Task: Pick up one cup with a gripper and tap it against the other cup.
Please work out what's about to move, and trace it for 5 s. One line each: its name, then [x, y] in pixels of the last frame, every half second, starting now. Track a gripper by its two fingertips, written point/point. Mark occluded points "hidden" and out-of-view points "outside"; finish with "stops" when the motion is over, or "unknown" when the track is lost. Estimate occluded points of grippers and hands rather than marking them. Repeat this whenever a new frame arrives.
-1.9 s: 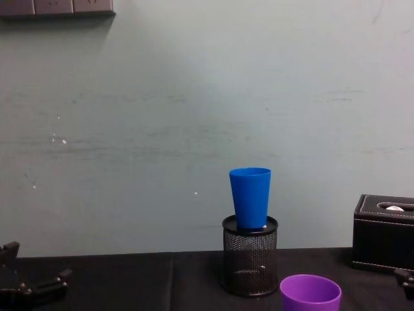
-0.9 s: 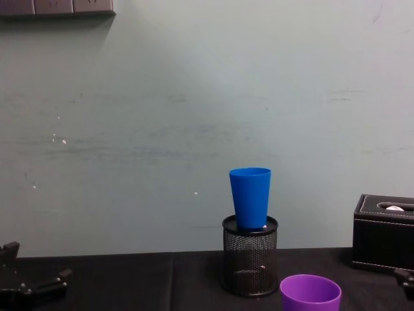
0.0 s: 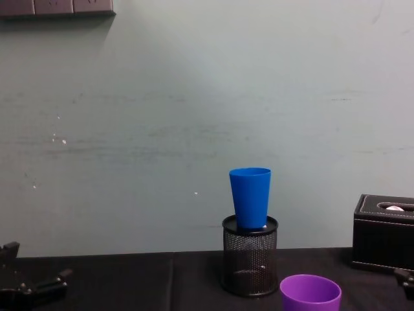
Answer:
robot's right gripper: [400, 277]/outside [400, 277]/outside [400, 277]/outside [400, 277]/outside [400, 277]/outside [400, 277]/outside [400, 277]/outside [400, 277]/outside [395, 278]/outside [390, 285]/outside [370, 302]/[412, 273]

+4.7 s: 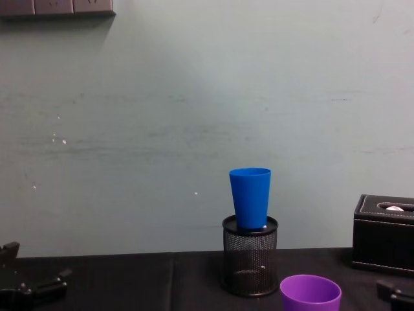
robot's right gripper: [380, 289]/outside outside/[402, 281] outside/[373, 291] outside/[354, 295] outside/[353, 295] outside/[349, 293] outside/[336, 288] outside/[327, 286] outside/[317, 285] outside/[318, 285] [283, 308]/[313, 288]

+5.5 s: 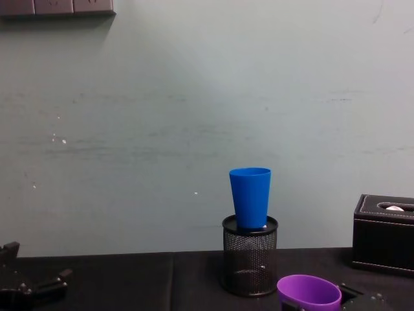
purple plastic cup: [309, 310] [312, 292] [314, 274] [321, 244] [328, 200] [329, 191] [325, 182] [322, 174] [308, 154] [301, 141] [290, 130]
robot's right gripper: [284, 307]/[312, 288] [284, 307]/[312, 288] [281, 278]/[310, 261] [296, 232]/[328, 218] [304, 179]/[337, 169] [304, 177]/[337, 167] [304, 178]/[337, 168] [297, 157]/[329, 149] [286, 138]/[317, 131] [280, 124]/[310, 118] [270, 113]/[298, 107]

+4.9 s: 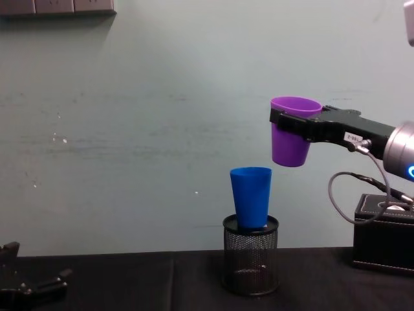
purple plastic cup: [293, 130] [279, 129] [275, 132] [280, 148] [278, 155] [277, 161] [282, 163] [292, 166] [303, 170] [313, 183] [317, 188]
robot's right gripper: [273, 114]/[301, 109] [259, 114]/[287, 107] [257, 117]/[284, 111] [261, 132]/[288, 126] [260, 144]/[286, 138] [258, 145]/[284, 140] [262, 146]/[289, 140] [271, 149]/[299, 143] [283, 153]/[311, 146] [290, 165]/[320, 157] [294, 171]/[324, 162]

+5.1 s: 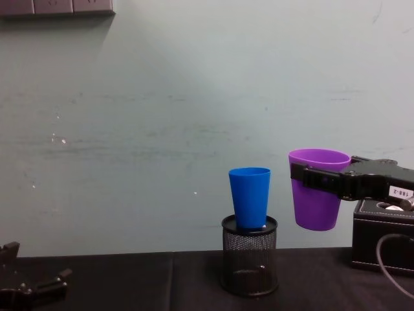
purple plastic cup: [318, 188] [317, 188] [316, 187] [317, 202] [320, 220] [321, 244] [322, 267] [322, 288] [322, 302] [323, 308] [324, 309]
robot's right gripper: [294, 171]/[324, 162] [293, 170]/[323, 161] [293, 170]/[323, 161] [296, 177]/[325, 167] [296, 201]/[325, 193] [296, 222]/[324, 214] [299, 248]/[327, 238] [297, 272]/[325, 259] [298, 287]/[326, 275] [298, 293]/[326, 282] [300, 296]/[328, 285]

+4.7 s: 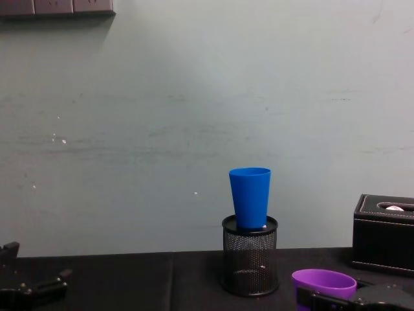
robot's right gripper: [299, 294]/[327, 283] [300, 296]/[329, 285] [297, 297]/[333, 283] [296, 297]/[335, 283] [295, 294]/[334, 280] [292, 275]/[332, 258] [292, 258]/[331, 241] [291, 259]/[331, 241] [295, 256]/[336, 239] [322, 243]/[365, 230] [349, 242]/[394, 231]

